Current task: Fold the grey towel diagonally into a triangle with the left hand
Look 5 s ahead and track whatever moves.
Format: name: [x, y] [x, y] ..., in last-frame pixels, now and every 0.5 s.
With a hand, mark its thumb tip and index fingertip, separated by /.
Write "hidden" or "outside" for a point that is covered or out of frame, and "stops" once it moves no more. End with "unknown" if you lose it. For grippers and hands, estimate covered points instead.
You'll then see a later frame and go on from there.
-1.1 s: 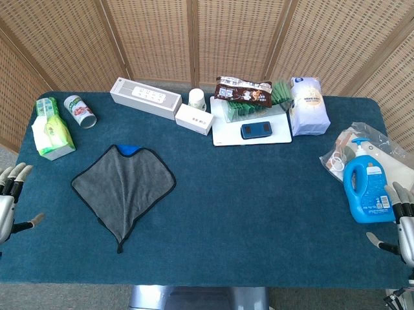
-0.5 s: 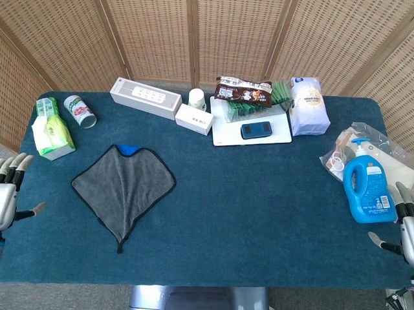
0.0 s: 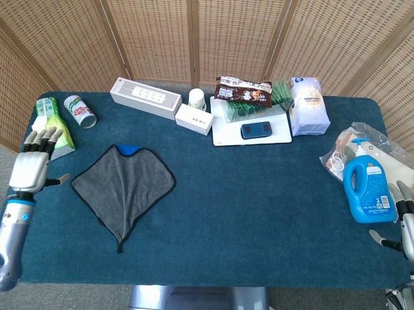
left robot hand: [69, 176]/[61, 131] [97, 167]/[103, 122] [115, 164]/[123, 124] [128, 161]/[135, 125] [129, 157]/[136, 128] [128, 155]/[135, 133] [127, 150]/[133, 138] [127, 149]/[133, 139] [131, 149]/[135, 140] [133, 155]/[137, 147] [127, 169]/[131, 162]
right robot hand: [371, 231]/[389, 184] [376, 228]/[397, 182] [380, 227]/[402, 181] [381, 226]/[404, 181] [380, 227]/[402, 181] [379, 227]/[401, 181] [378, 227]/[399, 182] [377, 227]/[399, 182] [376, 228]/[398, 183] stops

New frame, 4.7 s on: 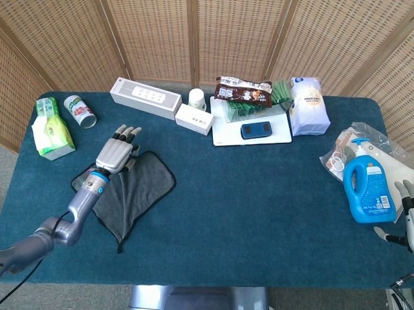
grey and blue towel: [124, 189] [123, 193] [123, 196] [122, 198] [121, 201] [120, 203] stops
left robot hand: [134, 160]/[137, 152] [122, 178]/[126, 170] [123, 192]/[127, 185] [123, 207]/[127, 200] [115, 220]/[121, 214] [113, 227]/[119, 222] [113, 233]/[121, 225] [115, 235]/[138, 211] [106, 222]/[125, 191] [76, 220]/[82, 184] [50, 219]/[47, 180]

